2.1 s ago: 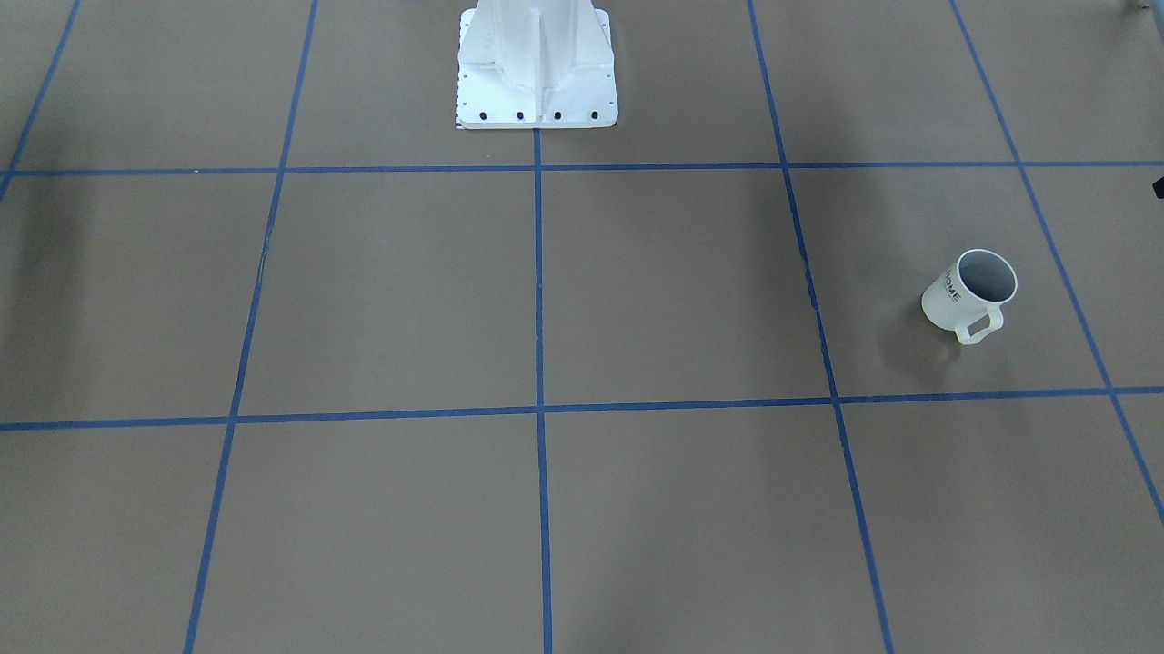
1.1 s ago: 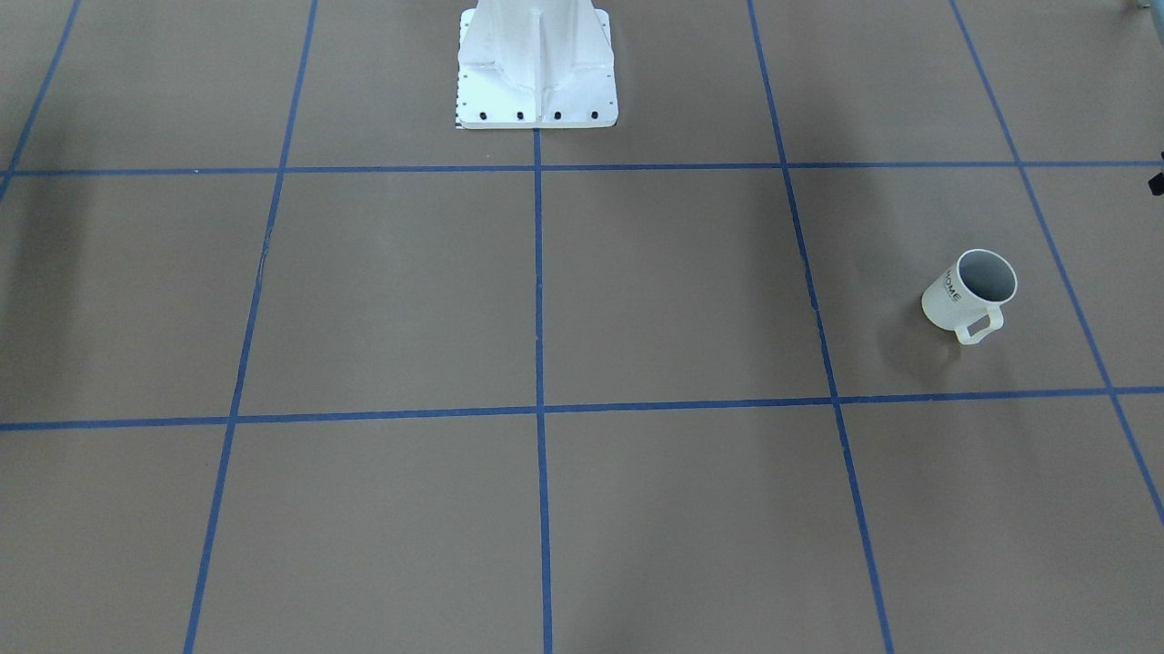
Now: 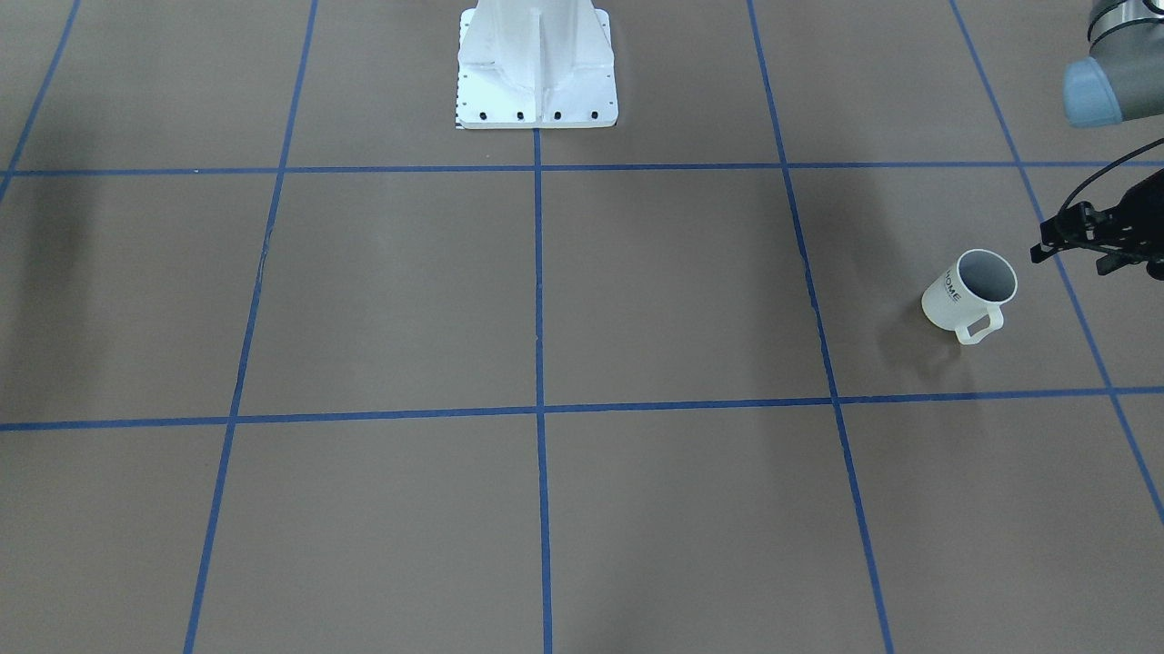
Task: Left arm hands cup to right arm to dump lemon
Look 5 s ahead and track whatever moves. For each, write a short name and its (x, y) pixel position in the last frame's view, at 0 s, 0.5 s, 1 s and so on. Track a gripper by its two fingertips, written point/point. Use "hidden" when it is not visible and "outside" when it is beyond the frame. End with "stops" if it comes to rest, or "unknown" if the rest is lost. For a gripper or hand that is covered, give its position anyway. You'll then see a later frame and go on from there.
white mug: (968, 296) (968, 296) (968, 296) (947, 298) (918, 301) (889, 303) (746, 291) (586, 278) (515, 303) (456, 333) (426, 337)
yellow lemon: hidden hidden hidden hidden hidden hidden hidden (566, 280) (515, 304) (457, 331) (429, 335)
robot's left gripper: (1097, 269)/(1036, 257) (1059, 282)/(998, 267) (1037, 290)/(981, 276) (1013, 292)/(989, 286) (991, 295)/(988, 295) (943, 291)/(941, 291) (784, 273)/(781, 273) (622, 257)/(619, 258) (517, 290)/(514, 292) (475, 311)/(472, 312) (446, 295)/(443, 297)
robot's right gripper: outside outside outside outside outside outside outside (22, 344)/outside (192, 370)/(107, 416) (329, 338)/(249, 382) (389, 325)/(310, 364)

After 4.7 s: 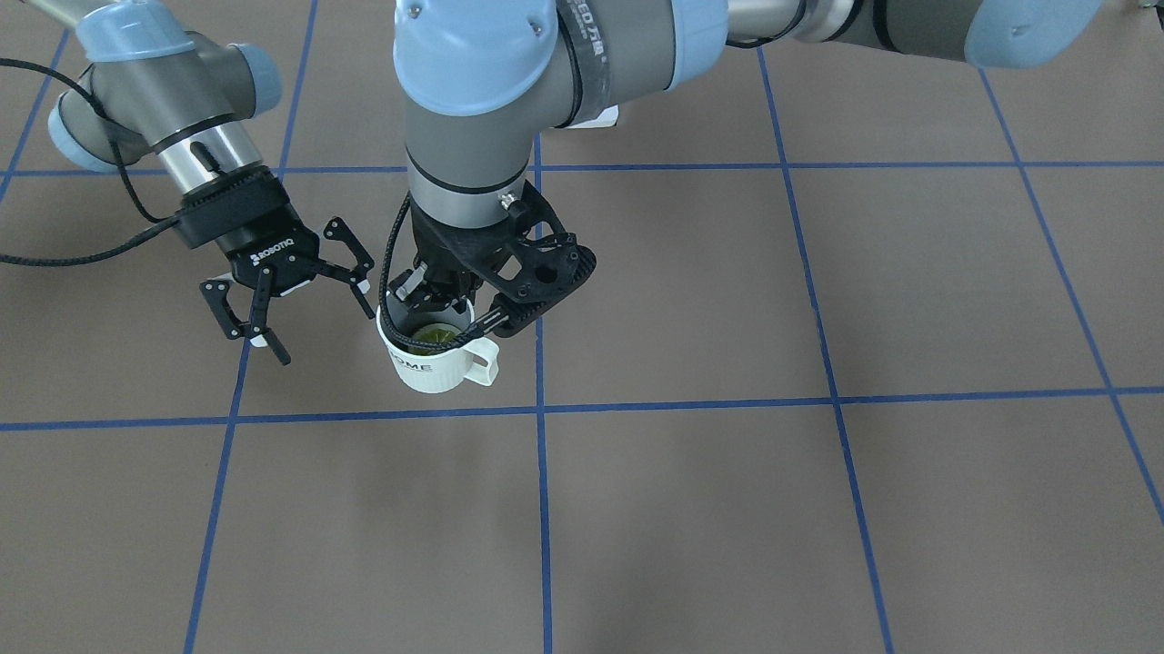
white mug: (433, 345) (422, 332) (412, 318) (421, 305) (458, 293) (494, 281) (497, 275) (495, 270) (493, 265) (484, 253) (475, 241)
yellow lemon: (435, 342) (425, 330) (415, 319) (424, 307) (459, 295) (494, 283) (497, 278) (495, 273) (493, 268) (484, 256) (475, 243)
robot's left gripper: (463, 305)/(460, 307) (434, 287)/(432, 289) (417, 271)/(414, 273) (466, 246)/(463, 249) (521, 241)/(518, 243) (529, 240)/(526, 242) (526, 237)/(523, 239) (527, 233)/(524, 235) (522, 226)/(519, 228) (510, 210)/(508, 211) (504, 203)/(501, 204)
robot's right gripper: (362, 330)/(282, 372) (402, 321)/(322, 358) (449, 289)/(373, 326) (479, 270)/(403, 308) (505, 252)/(425, 288) (515, 233)/(434, 263) (516, 231)/(434, 259) (517, 231)/(434, 258) (514, 234)/(429, 261) stops

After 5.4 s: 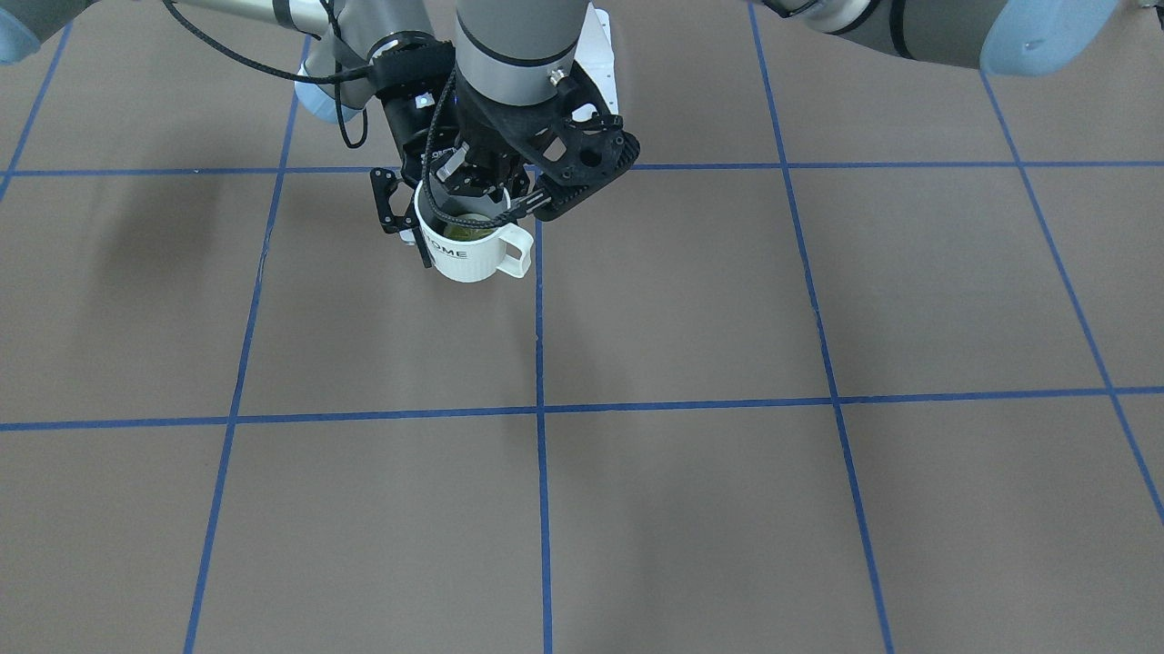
white mug: (467, 231) (468, 231) (469, 231) (407, 239) (264, 256) (122, 274) hidden hidden hidden hidden hidden
robot's left gripper: (499, 195)/(496, 196) (494, 190)/(491, 191) (495, 183)/(484, 190) (541, 127)/(461, 166) (588, 144)/(503, 188) (610, 172)/(529, 216) (621, 184)/(543, 229) (631, 199)/(555, 243) (631, 204)/(556, 247) stops
robot's right gripper: (512, 249)/(426, 275) (515, 254)/(429, 279) (513, 259)/(437, 282) (509, 263)/(433, 285) (440, 280)/(362, 299) (236, 306)/(154, 322) outside outside outside outside outside

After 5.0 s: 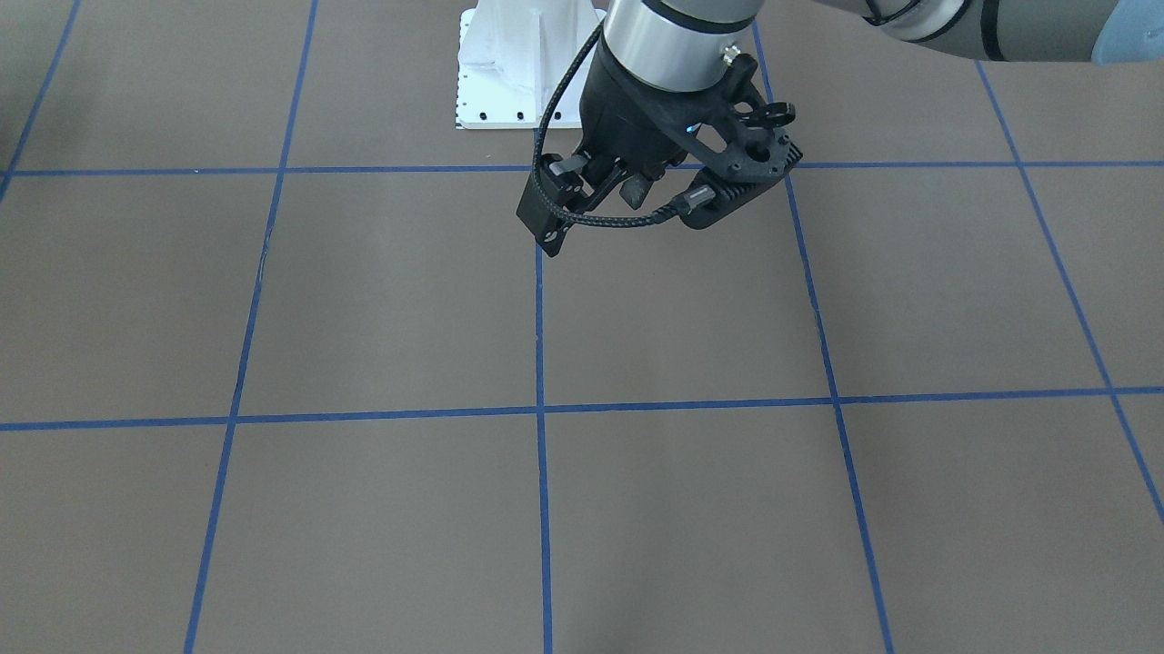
white mug: hidden hidden hidden hidden hidden hidden hidden hidden (208, 402) (306, 345) (404, 288)
robot's left gripper: (627, 207)/(550, 249) (622, 211)/(543, 252) (621, 217)/(542, 259) (614, 219)/(535, 260) (615, 221)/(535, 262) (619, 238)/(536, 273) (619, 240)/(528, 263) (602, 224)/(510, 243) (585, 222)/(496, 240) (574, 214)/(488, 237) (570, 204)/(487, 230)
robot's right gripper: outside outside outside outside outside outside outside (18, 452)/outside (261, 437)/(192, 448) (433, 371)/(357, 374) (496, 324)/(418, 325)

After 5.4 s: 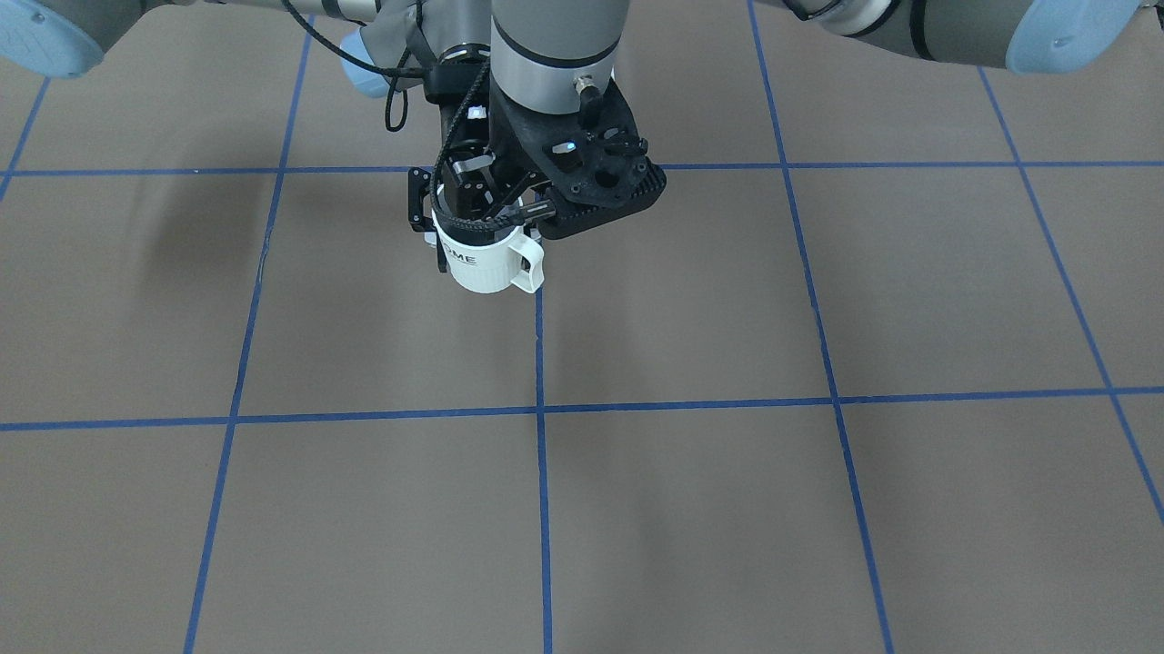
white mug: (484, 242) (487, 233) (488, 231) (489, 228) (489, 225) (489, 225) (493, 225) (498, 224) (504, 224) (600, 237) (726, 255)
robot's left gripper: (570, 206)/(489, 233) (568, 195)/(497, 221) (558, 172)/(486, 198) (550, 173)/(487, 196) (540, 178)/(496, 194) (531, 181)/(505, 190) (522, 182)/(519, 183) (522, 175)/(519, 176) (538, 180)/(534, 181) (607, 203)/(603, 204) (756, 220)/(753, 220)
robot's right gripper: (521, 280)/(441, 283) (524, 268)/(444, 272) (525, 270)/(445, 273) (527, 266)/(447, 270) (527, 265)/(447, 269) (527, 265)/(446, 269) (523, 267)/(442, 271) (524, 264)/(438, 268) (518, 266)/(437, 271) (471, 313)/(391, 319) (370, 377)/(286, 386)

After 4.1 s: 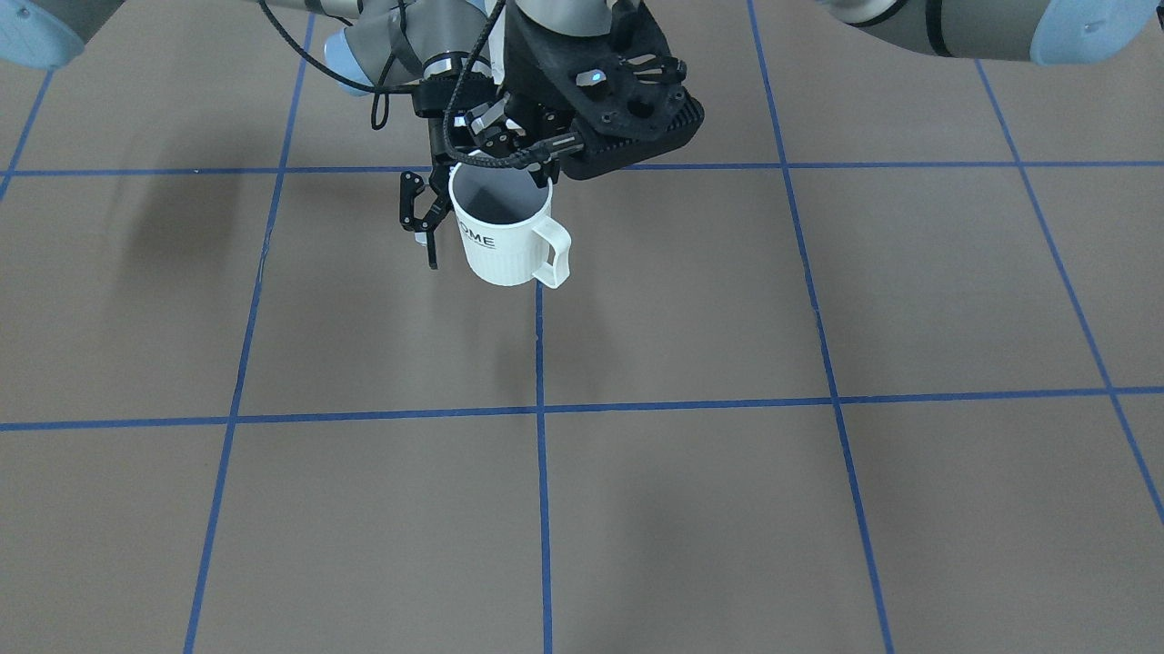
white mug: (506, 223) (632, 241) (757, 259) (875, 275) (948, 283) (966, 291) stops
robot's left gripper: (546, 181)/(542, 182) (645, 211)/(641, 211) (788, 224)/(785, 224) (933, 263)/(930, 263) (1010, 274)/(1007, 273) (1010, 275)/(1007, 275) (1031, 281)/(990, 272) (1155, 283)/(1085, 274) outside outside outside
robot's right gripper: (515, 270)/(434, 276) (451, 328)/(371, 335) (336, 390)/(250, 401) (182, 401)/(91, 419) (61, 365)/outside (50, 352)/outside (52, 351)/outside (15, 342)/outside outside outside outside

